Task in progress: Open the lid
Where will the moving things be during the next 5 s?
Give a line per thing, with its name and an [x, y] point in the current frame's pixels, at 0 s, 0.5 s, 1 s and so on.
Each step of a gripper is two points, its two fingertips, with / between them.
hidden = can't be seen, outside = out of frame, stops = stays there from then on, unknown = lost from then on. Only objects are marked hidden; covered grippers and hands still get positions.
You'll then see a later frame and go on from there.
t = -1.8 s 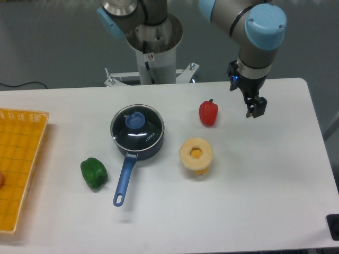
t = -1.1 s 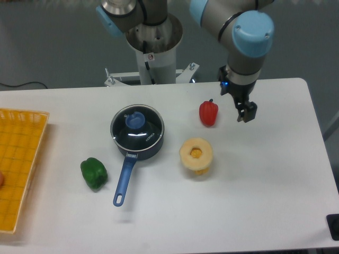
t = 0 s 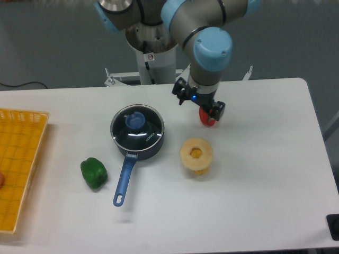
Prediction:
gripper: [208, 118]/[182, 103] [182, 125]/[158, 109] [171, 125]/[144, 112] [154, 131]/[136, 109] [142, 143]/[129, 120] [135, 141]/[124, 117] [136, 134]/[127, 110] [140, 129]/[130, 106] [143, 128]/[134, 105] stops

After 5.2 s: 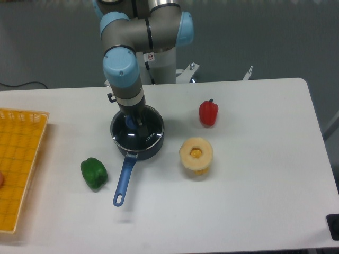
glass lid with blue knob: [137, 128] [137, 128] [137, 128] [137, 128] [137, 128] [139, 129] [139, 128] [143, 128] [158, 131] [176, 132] [192, 134]
gripper: [143, 131]/[133, 108] [143, 134]/[133, 111] [142, 133]/[133, 111] [143, 133]/[134, 113] [143, 133]/[134, 114] [142, 132]/[135, 116] [142, 131]/[135, 116] [144, 129]/[137, 114] [161, 130]/[151, 116] [190, 131]/[178, 118] [203, 133]/[192, 120]

